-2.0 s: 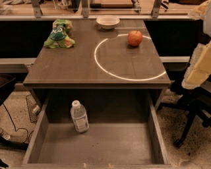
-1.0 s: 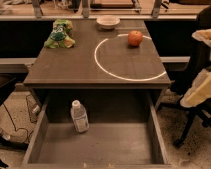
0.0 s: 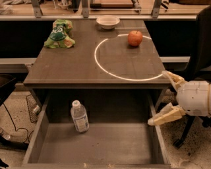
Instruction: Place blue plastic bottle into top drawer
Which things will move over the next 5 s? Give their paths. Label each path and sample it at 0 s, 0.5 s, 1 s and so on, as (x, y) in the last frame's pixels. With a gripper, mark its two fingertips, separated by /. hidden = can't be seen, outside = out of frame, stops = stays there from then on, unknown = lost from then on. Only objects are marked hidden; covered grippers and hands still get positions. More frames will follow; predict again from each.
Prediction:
robot gripper: (149, 122)/(163, 73) (146, 125)/(162, 76) (145, 126)/(162, 77) (130, 133)/(145, 86) (117, 136)/(130, 91) (104, 137)/(117, 95) (92, 135)/(105, 95) (86, 134)/(99, 94) (81, 135)/(93, 95) (73, 130)/(83, 100) (70, 123)/(75, 105)

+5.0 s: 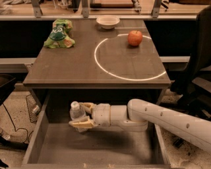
clear plastic water bottle: (78, 118) (78, 119) (77, 118) (78, 113) (81, 100) (82, 80) (76, 51) (73, 39) (70, 28) (75, 29) (82, 33)
robot gripper: (70, 123)/(75, 105) (69, 124)/(74, 107) (68, 123)/(73, 106) (69, 118)/(73, 102) (71, 105)/(76, 87) (70, 85)/(76, 67) (63, 55)/(69, 38) (60, 42)/(67, 26) (58, 29)/(64, 15) (64, 29)/(71, 18) (72, 32)/(78, 23)

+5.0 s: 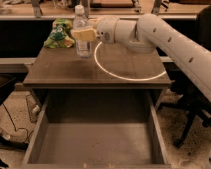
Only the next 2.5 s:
clear plastic water bottle: (82, 33) (83, 38) (82, 42) (82, 42) (82, 40) (80, 41)
robot gripper: (72, 32)/(78, 23) (73, 36)/(79, 28) (72, 39)/(78, 32) (71, 39)/(78, 32) (72, 39)/(79, 31) (70, 45)/(89, 30)

